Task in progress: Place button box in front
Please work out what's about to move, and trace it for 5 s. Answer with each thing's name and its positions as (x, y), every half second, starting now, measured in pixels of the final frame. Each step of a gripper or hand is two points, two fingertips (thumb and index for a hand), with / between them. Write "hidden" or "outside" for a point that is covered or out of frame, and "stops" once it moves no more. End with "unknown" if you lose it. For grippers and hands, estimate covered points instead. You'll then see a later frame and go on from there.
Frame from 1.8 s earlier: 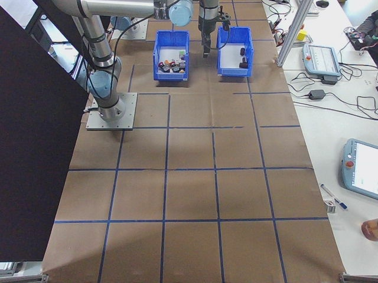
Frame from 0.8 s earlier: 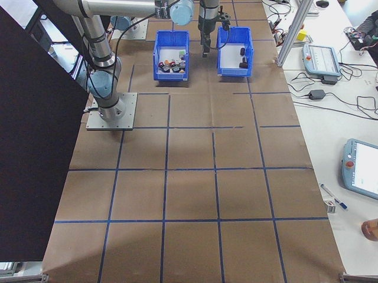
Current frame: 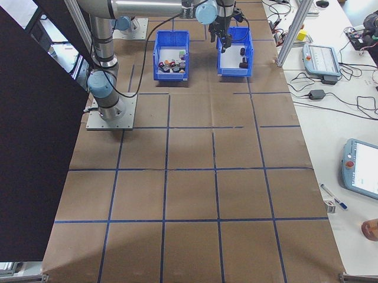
blue bin with colored buttons: (171, 55) (171, 55) (171, 55) (171, 55) (171, 55) (171, 55) (173, 54) (180, 49) (188, 44) (213, 34) (228, 41)
blue bin with black parts: (235, 51) (235, 51) (235, 51) (235, 51) (236, 51) (239, 50) (241, 52) (242, 71) (242, 89) (224, 94) (220, 94)
robot's left gripper: outside outside/(185, 5) (168, 11)/(177, 18) (157, 27)/(169, 31) (152, 36)/(165, 39) (148, 45)/(161, 46) (156, 51)/(159, 51) (161, 50)/(161, 50) (174, 40)/(174, 40) (197, 31)/(197, 31) (215, 39)/(215, 39)
robot's right gripper: (213, 42)/(223, 52) (223, 33)/(238, 38) (216, 29)/(231, 31) (212, 37)/(226, 38) (218, 46)/(222, 46) (221, 42)/(222, 42) (227, 40)/(228, 40) (235, 58)/(236, 58) (225, 76)/(227, 76) (206, 82)/(207, 82) (198, 83)/(199, 83)

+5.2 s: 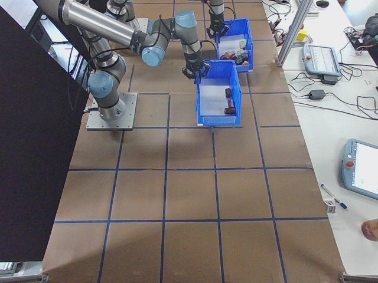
blue bin with colored buttons: (234, 45) (233, 49) (232, 53) stops
blue bin with black parts: (219, 93) (219, 95) (219, 97) (216, 98) (206, 96) (197, 95) (192, 85) (188, 73) (184, 68) (181, 63) (181, 63)
robot's left gripper: (218, 43)/(218, 43) (218, 49)/(218, 49) (212, 50)/(223, 49) (211, 45)/(223, 45) (205, 21)/(218, 24) outside outside outside outside outside outside
robot's right gripper: (198, 84)/(199, 83) (199, 85)/(200, 85) (199, 87)/(201, 86) (198, 88)/(200, 88) (185, 87)/(186, 87) (176, 84)/(178, 84) (175, 77)/(176, 77) (172, 63)/(173, 63) (168, 56)/(169, 56) (165, 55)/(166, 55) (164, 54)/(165, 54)

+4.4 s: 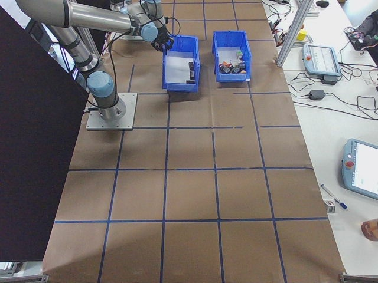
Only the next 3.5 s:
person's hand: outside outside outside (333, 4)/(330, 2) (319, 5)/(314, 3) (320, 5)/(315, 3) (320, 5)/(315, 4) (323, 8)/(316, 5)
robot's right gripper: (165, 55)/(167, 55) (164, 54)/(165, 54) (162, 55)/(170, 54) (160, 54)/(174, 52) (159, 45)/(174, 44) (172, 41)/(188, 42) (188, 41)/(197, 51) (197, 42)/(198, 55)

